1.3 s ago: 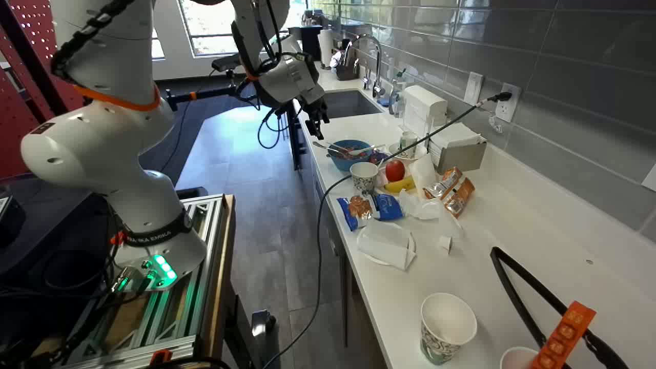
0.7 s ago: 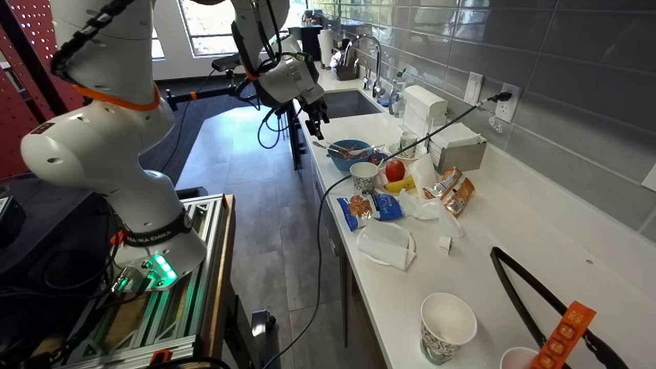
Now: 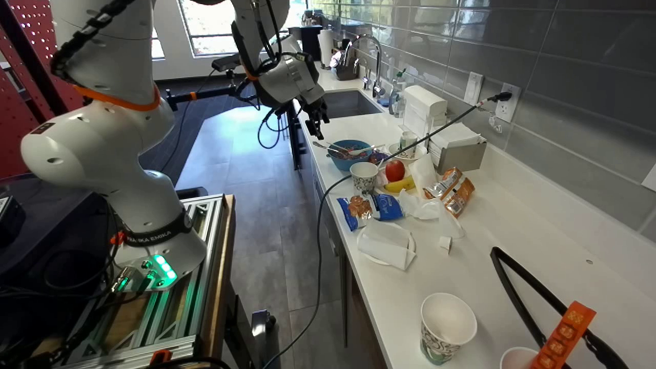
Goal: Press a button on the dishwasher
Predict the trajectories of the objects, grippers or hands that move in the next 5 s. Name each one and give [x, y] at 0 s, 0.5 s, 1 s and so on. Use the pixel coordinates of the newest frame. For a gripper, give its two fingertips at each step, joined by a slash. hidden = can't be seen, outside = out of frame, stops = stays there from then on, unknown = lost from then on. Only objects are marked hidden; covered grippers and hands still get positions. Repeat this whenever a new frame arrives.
gripper: [323, 139]/[327, 123] [320, 138]/[324, 123] [298, 138]/[300, 123] [284, 145]/[285, 131] [285, 150]/[285, 140] [291, 158]/[291, 156] [292, 160]/[292, 159] [295, 170]/[295, 170] [302, 172]/[302, 172] [308, 174]/[307, 174] [310, 174]/[310, 174]

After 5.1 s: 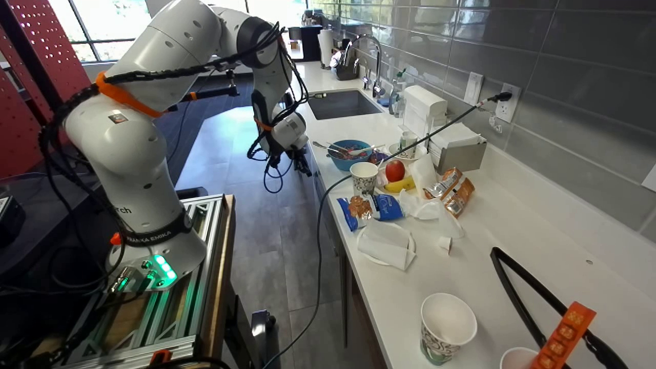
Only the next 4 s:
gripper: [310, 174]/[310, 174] [311, 175]/[311, 175] [312, 175]/[312, 175] [312, 175]/[312, 175] [298, 177]/[298, 177] [283, 173]/[283, 173] [277, 163]/[277, 157] [277, 153]/[280, 142] [285, 137]/[287, 128]

